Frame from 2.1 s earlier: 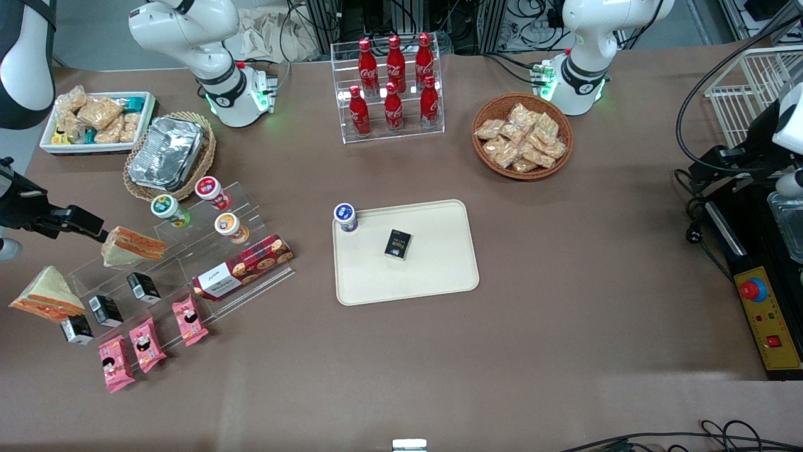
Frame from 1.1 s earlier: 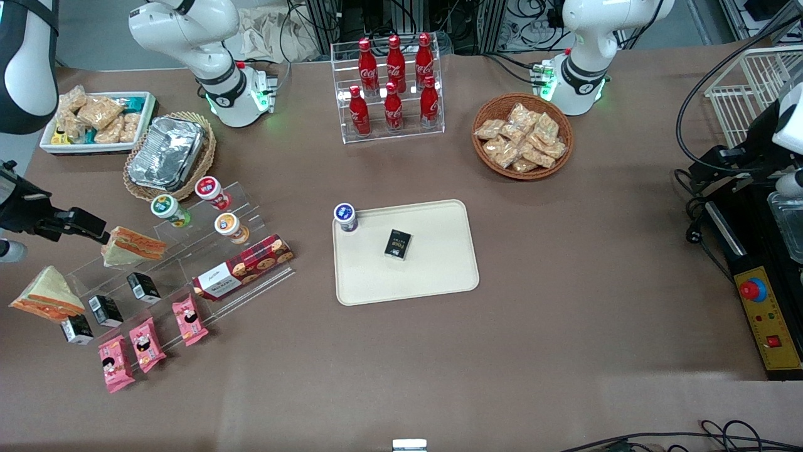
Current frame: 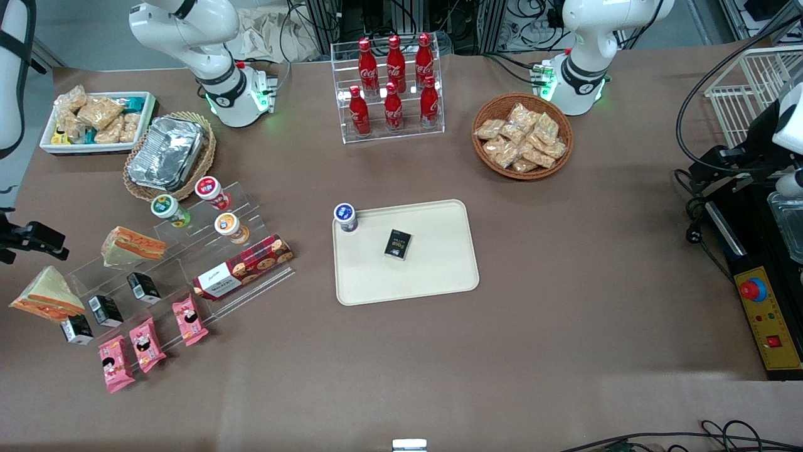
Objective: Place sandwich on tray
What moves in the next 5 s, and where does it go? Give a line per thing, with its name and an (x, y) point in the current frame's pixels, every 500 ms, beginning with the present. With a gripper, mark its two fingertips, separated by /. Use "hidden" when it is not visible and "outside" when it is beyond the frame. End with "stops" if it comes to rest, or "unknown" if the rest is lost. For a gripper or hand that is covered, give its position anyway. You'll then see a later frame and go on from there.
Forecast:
wrapped triangular sandwich: (48, 296) (48, 296) (48, 296) (48, 296) (48, 296) (48, 297) (49, 299) (49, 302) (36, 316) (129, 304) (240, 287)
gripper: (16, 260)/(65, 257) (2, 266)/(51, 260) outside/(37, 268) outside/(40, 280) (13, 307)/(55, 286) (26, 310)/(65, 289) (37, 308)/(69, 291) (44, 307)/(66, 294) (27, 318)/(49, 306) (75, 339)/(98, 320) (229, 318)/(242, 296)

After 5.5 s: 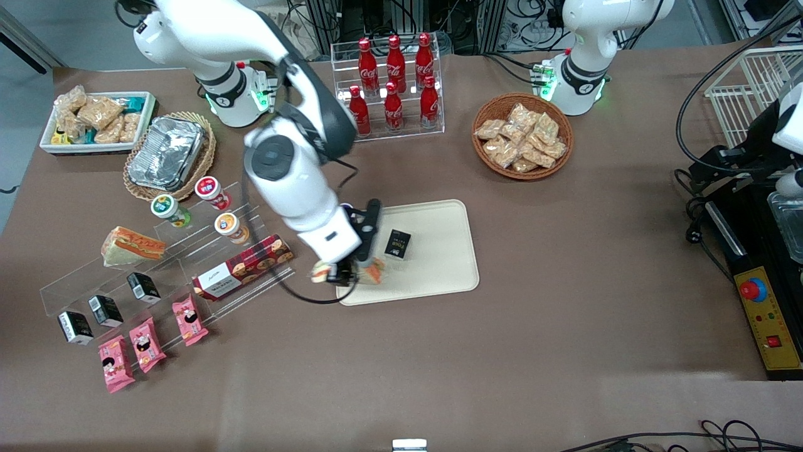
wrapped triangular sandwich: (348, 270) (387, 265) (397, 265) (403, 270) stops
gripper: (354, 280)/(358, 261) (399, 271)/(400, 254) (406, 272)/(406, 256) (409, 278)/(409, 261) (412, 287)/(412, 257) (419, 289)/(419, 258) (360, 318)/(372, 280) (235, 335)/(265, 294) (101, 328)/(144, 296) (39, 280)/(86, 260) (43, 227)/(90, 219)

